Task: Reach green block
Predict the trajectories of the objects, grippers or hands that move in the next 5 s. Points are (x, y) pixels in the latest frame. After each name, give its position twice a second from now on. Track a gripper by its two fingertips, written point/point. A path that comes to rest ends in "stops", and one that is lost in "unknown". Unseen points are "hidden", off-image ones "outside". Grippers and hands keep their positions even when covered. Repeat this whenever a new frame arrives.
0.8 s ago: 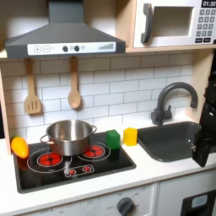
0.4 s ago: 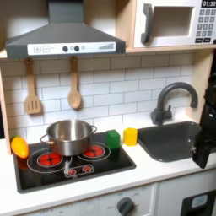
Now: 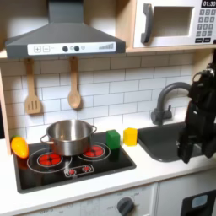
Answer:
gripper: (184, 159)/(203, 154) (166, 148)/(184, 144) (151, 139)/(168, 135) (140, 133)/(156, 130) (129, 129)/(145, 125) (121, 126)/(136, 123) (113, 125)/(128, 122) (110, 128)/(124, 125) (106, 129)/(120, 126) (104, 131)/(118, 128) (104, 134)/(118, 131)

